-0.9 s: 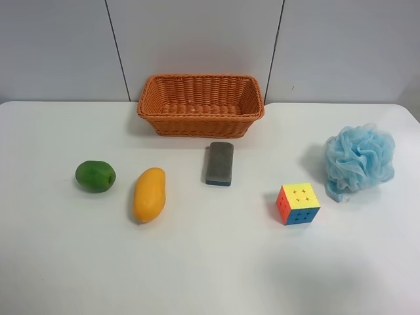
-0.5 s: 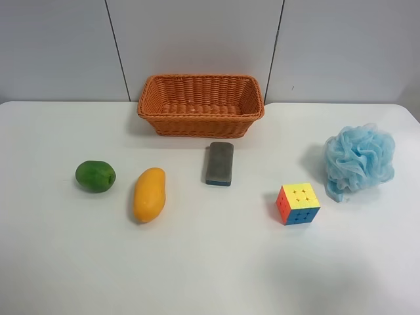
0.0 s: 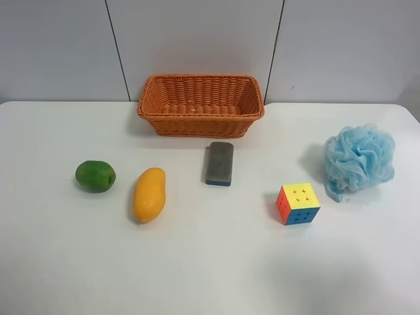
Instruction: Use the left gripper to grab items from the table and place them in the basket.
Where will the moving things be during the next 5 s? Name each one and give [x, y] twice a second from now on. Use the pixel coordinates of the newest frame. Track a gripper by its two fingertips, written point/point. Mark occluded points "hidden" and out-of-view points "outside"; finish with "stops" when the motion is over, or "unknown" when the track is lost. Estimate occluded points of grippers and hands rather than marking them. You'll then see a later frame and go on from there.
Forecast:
yellow mango: [150, 194] [150, 194] [150, 194] [150, 194] [150, 194] [150, 194] [150, 194] [149, 193] [147, 191] [145, 188] [148, 131]
black robot gripper: outside outside outside [15, 167]/[53, 165] [63, 181]/[128, 176] [98, 195]/[157, 186] [117, 199]/[172, 192] [124, 202]/[175, 195] [125, 200]/[170, 195] [127, 198]/[165, 194] [130, 140]/[170, 139]

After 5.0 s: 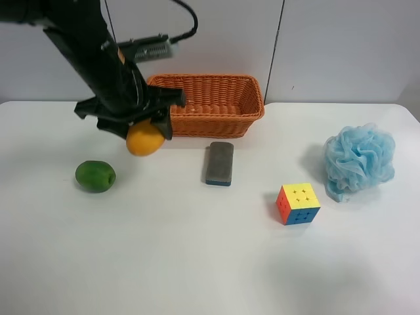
yellow mango: [148, 131] [167, 89] [183, 86] [193, 90] [198, 99] [196, 104] stops
black robot gripper: [130, 140]/[170, 139] [149, 97]/[185, 100] [167, 93]/[198, 97] [177, 94]/[207, 100] [173, 91]/[213, 99] [150, 83]/[195, 90] [84, 103]/[139, 108] [18, 122]/[83, 126] outside outside outside

